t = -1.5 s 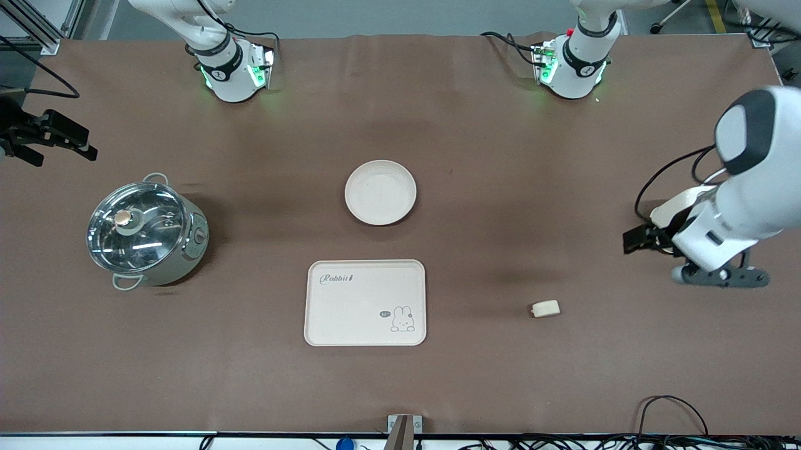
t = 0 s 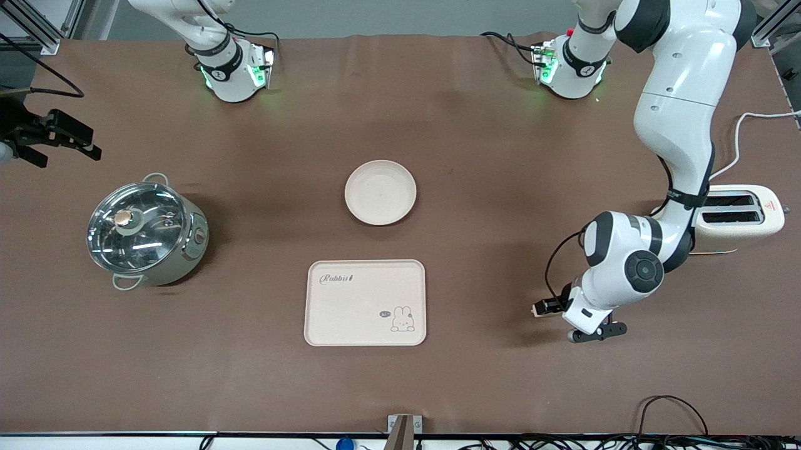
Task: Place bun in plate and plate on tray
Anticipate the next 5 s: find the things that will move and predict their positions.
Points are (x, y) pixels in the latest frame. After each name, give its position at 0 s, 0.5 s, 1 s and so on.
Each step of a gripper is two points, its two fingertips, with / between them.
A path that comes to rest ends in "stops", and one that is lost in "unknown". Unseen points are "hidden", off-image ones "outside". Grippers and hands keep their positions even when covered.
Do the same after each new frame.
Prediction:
small white bun: (546, 309) (544, 308) (536, 306) hidden hidden hidden hidden hidden hidden hidden (380, 189)
robot's left gripper: (540, 312)/(566, 307) (540, 311)/(555, 309) (528, 306)/(534, 305) (457, 265)/(467, 264) (395, 211)/(405, 209) (375, 191)/(385, 189) (372, 191)/(385, 189) (367, 196)/(396, 192) (418, 228)/(455, 219) (508, 253)/(549, 240) (594, 232)/(642, 219)
robot's right gripper: (48, 162)/(98, 156) (48, 162)/(98, 156) (48, 162)/(98, 156) (49, 163)/(98, 156) (49, 164)/(97, 159) (53, 170)/(100, 164) (62, 176)/(106, 171) (128, 205)/(167, 202) (224, 213)/(259, 213) (288, 207)/(320, 205) (321, 191)/(352, 190)

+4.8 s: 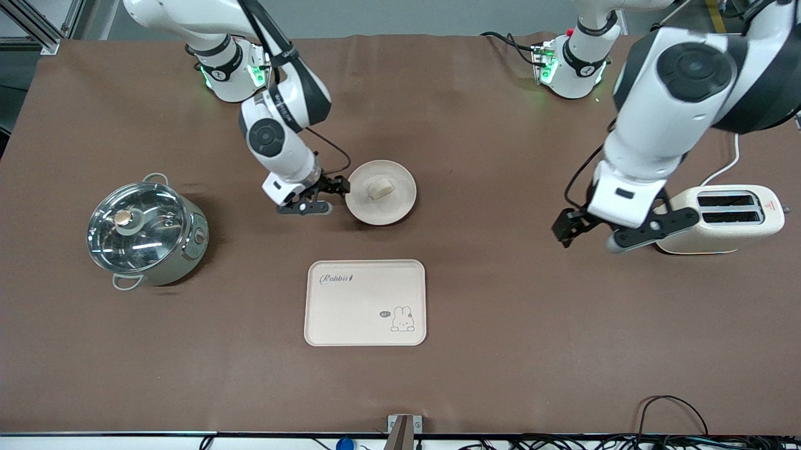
small white bun: (380, 189) (380, 189) (380, 189) (380, 189) (382, 188) (387, 188) (392, 188) (404, 189) (414, 194) (407, 220) (390, 247)
round white plate: (380, 193) (380, 193) (380, 193) (380, 193) (382, 192) (387, 192) (392, 191) (404, 192) (413, 199) (407, 225) (389, 252)
robot's left gripper: (566, 243)/(611, 228) (652, 195)/(706, 186) (681, 166)/(738, 163) (678, 161)/(735, 160) (682, 159)/(739, 157) (689, 157)/(747, 154) (687, 152)/(745, 150) (685, 152)/(742, 149) (680, 152)/(736, 150) (668, 152)/(725, 152) (658, 156)/(714, 156)
robot's right gripper: (311, 196)/(342, 194) (330, 188)/(357, 187) (334, 191)/(356, 191) (340, 192)/(357, 191) (343, 192)/(355, 191) (349, 192)/(355, 192) (355, 192)/(356, 191) (368, 187)/(369, 187) (377, 189)/(379, 189) (367, 215)/(368, 215) (358, 254)/(360, 255)

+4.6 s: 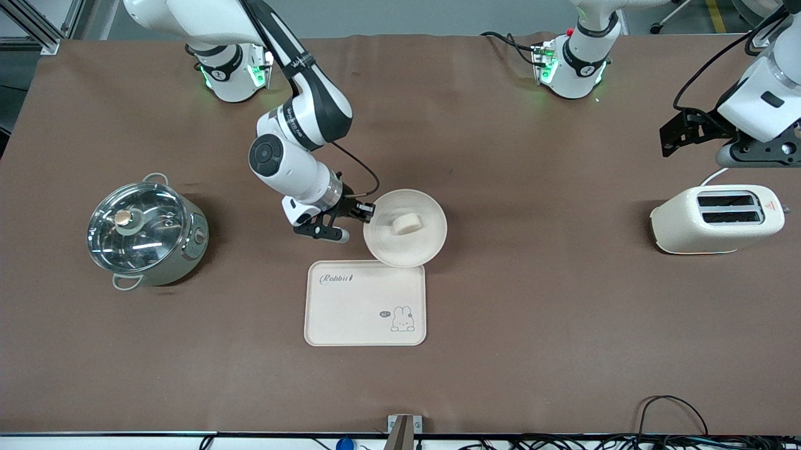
small white bun: (405, 224) (387, 250) (369, 277) (368, 287) (373, 291) stops
round white plate: (405, 229) (387, 255) (368, 281) (366, 292) (372, 296) stops
robot's left gripper: (666, 152)/(723, 152) (657, 156)/(713, 157) (656, 156)/(711, 157) (655, 156)/(710, 157) (655, 156)/(711, 157) (657, 156)/(713, 157) (659, 156)/(715, 157) (667, 155)/(725, 155) (670, 154)/(728, 154) (679, 144)/(738, 143) (676, 142)/(734, 142)
robot's right gripper: (367, 218)/(368, 219) (358, 259)/(360, 259) (328, 282)/(329, 282) (329, 284)/(330, 285) (334, 290)/(335, 290) (333, 294)/(336, 295) (313, 295)/(334, 297) (300, 295)/(329, 298) (271, 295)/(302, 299) (184, 239)/(228, 239) (111, 192)/(159, 194)

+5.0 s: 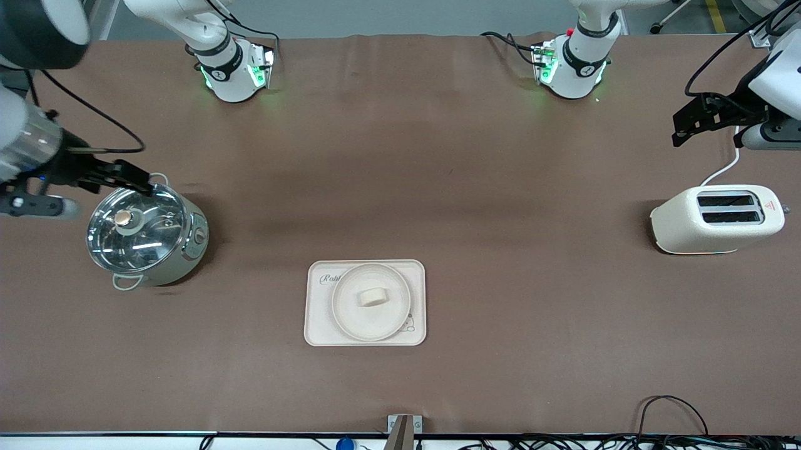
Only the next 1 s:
robot's right gripper: (103, 189)/(150, 192) (39, 158)/(87, 160) (21, 147)/(70, 147)

